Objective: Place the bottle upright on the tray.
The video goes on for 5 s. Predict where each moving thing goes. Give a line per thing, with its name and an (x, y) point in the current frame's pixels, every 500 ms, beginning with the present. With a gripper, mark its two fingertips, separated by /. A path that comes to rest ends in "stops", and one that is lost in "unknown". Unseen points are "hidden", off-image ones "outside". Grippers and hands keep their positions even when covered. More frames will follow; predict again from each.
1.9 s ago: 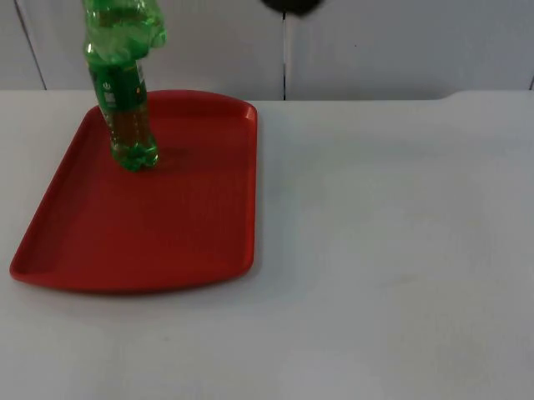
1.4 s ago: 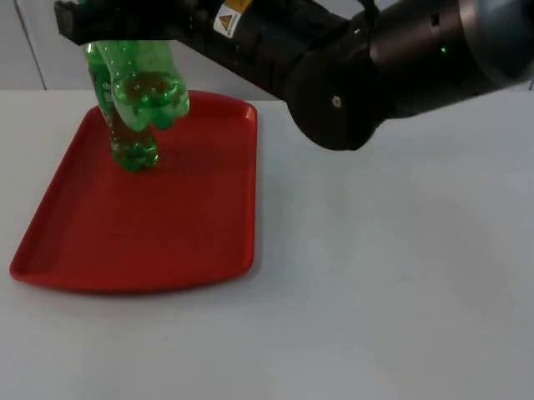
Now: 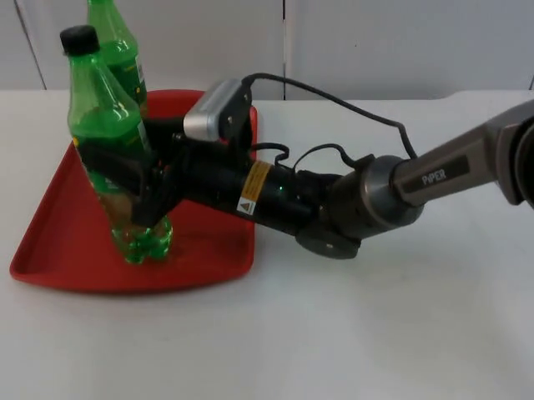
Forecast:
green soda bottle with black cap: (119, 153) (120, 148) (120, 143) (126, 144) (132, 144) stops
robot's right gripper: (89, 145)/(112, 125) (92, 140)/(115, 119) (92, 142)/(115, 120) (85, 153)/(118, 118) (89, 158)/(127, 118) (93, 195)/(124, 142) (115, 189)/(148, 142) (131, 188)/(164, 148) (124, 141)/(170, 118) (192, 165)/(243, 140) (283, 149)/(347, 138)

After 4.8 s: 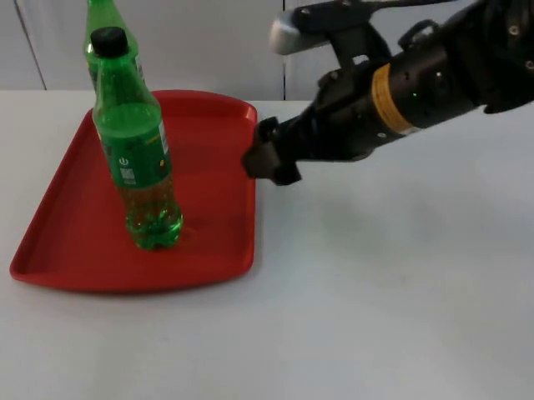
robot's right gripper: (257, 162)/(317, 140) (304, 78)/(371, 57) outside (432, 64)/(517, 47) outside outside outside stops

